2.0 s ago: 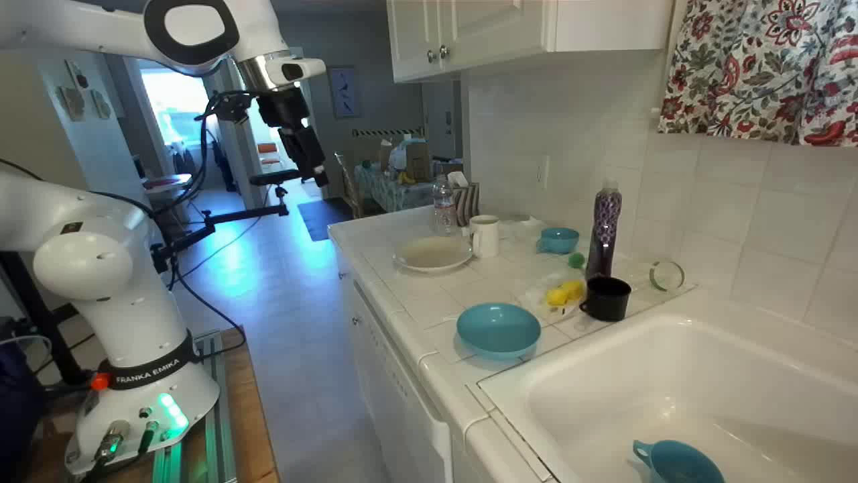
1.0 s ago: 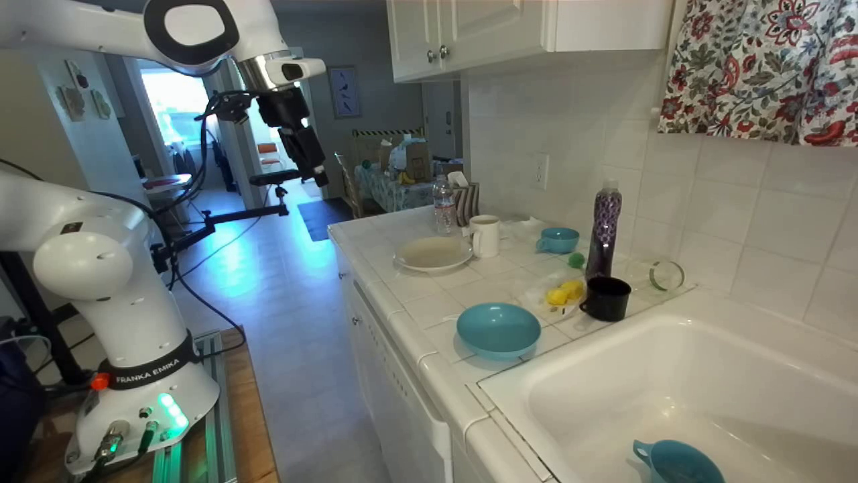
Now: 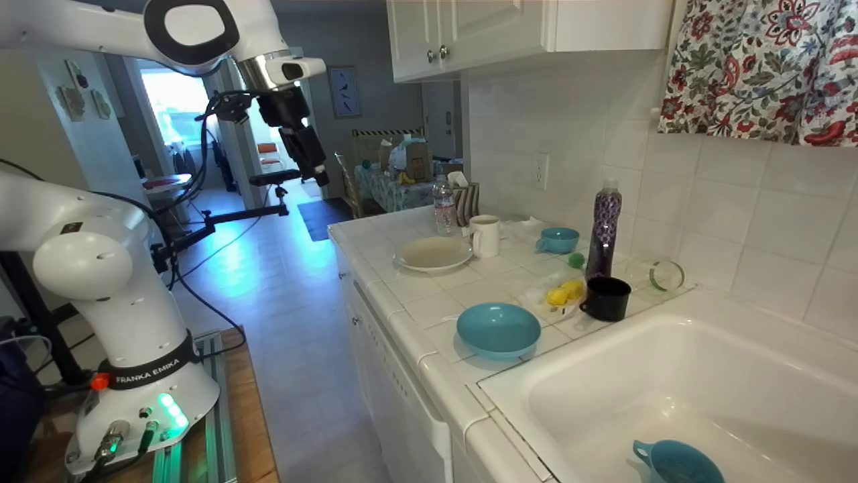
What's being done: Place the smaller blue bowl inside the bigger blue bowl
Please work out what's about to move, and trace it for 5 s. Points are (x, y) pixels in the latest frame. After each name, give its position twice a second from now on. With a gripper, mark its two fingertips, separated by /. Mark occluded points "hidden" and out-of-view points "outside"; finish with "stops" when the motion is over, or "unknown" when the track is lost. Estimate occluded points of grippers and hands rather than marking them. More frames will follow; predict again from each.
gripper: (326, 184)/(313, 179) (378, 158)/(361, 160) (444, 140)/(421, 147) (474, 170)/(449, 173) (485, 188)/(460, 190) (489, 202)/(464, 202) (520, 228)/(495, 225) (542, 229)/(516, 225) (548, 236)/(523, 230) (552, 238)/(528, 231) (555, 241)/(530, 234)

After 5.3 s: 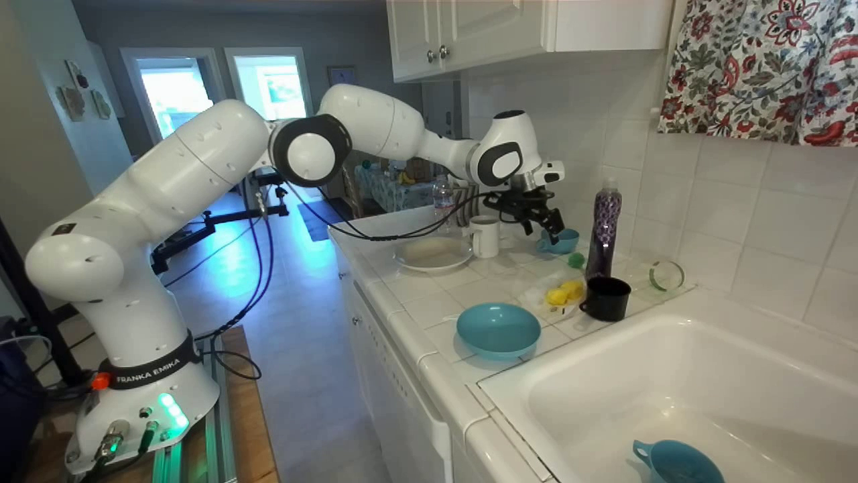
small blue bowl with handle: (558, 240) (558, 240) (559, 240) (558, 240) (556, 240) (554, 238) (551, 236) (547, 235) (542, 231) (537, 226) (517, 233)
gripper: (555, 243)/(531, 234) (549, 243)/(535, 238) (547, 246)/(540, 243) (544, 245)/(541, 244) (542, 246)/(540, 245) (538, 240)/(535, 239) (537, 240)/(534, 239) (531, 240)/(529, 238) (525, 235)/(523, 234) (517, 232)/(516, 231) (497, 235)/(497, 234)

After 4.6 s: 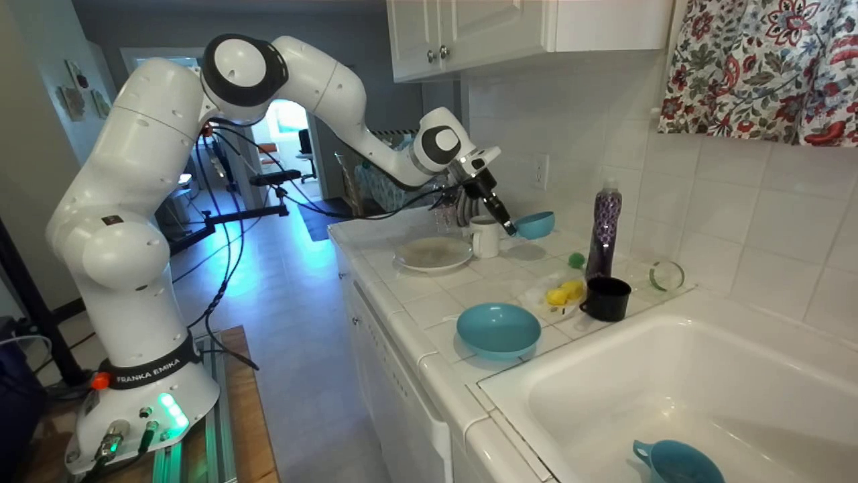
small blue bowl with handle: (534, 225) (512, 235) (497, 256) (494, 268) (496, 275) (494, 282) (491, 293) (491, 310) (494, 313) (497, 315) (501, 318)
gripper: (514, 232)/(513, 231) (491, 239)/(492, 238) (476, 259)/(478, 257) (471, 268)/(474, 266) (474, 274)/(477, 271) (471, 278)/(474, 274) (467, 290)/(471, 286) (466, 303)/(470, 299) (471, 305)/(475, 301) stops

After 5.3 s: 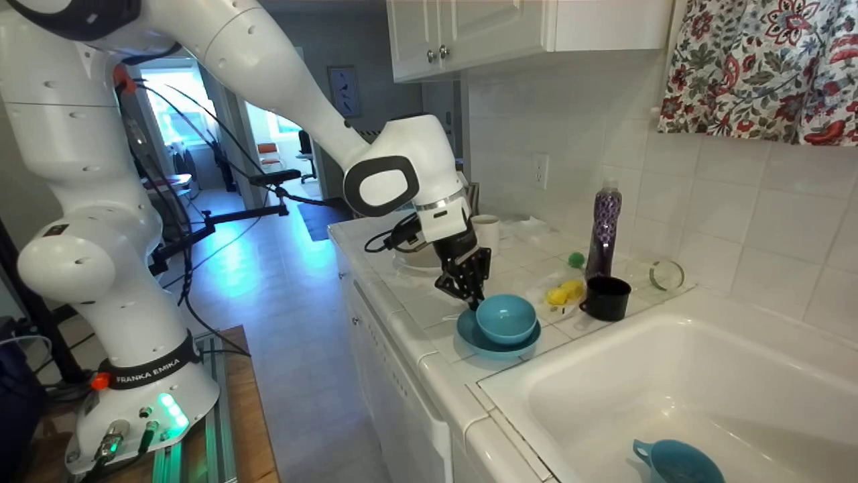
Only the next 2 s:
gripper: (478, 309)/(482, 306) (471, 312)/(485, 298) (465, 296)/(484, 271) (452, 273)/(458, 256) (424, 253)/(422, 246)

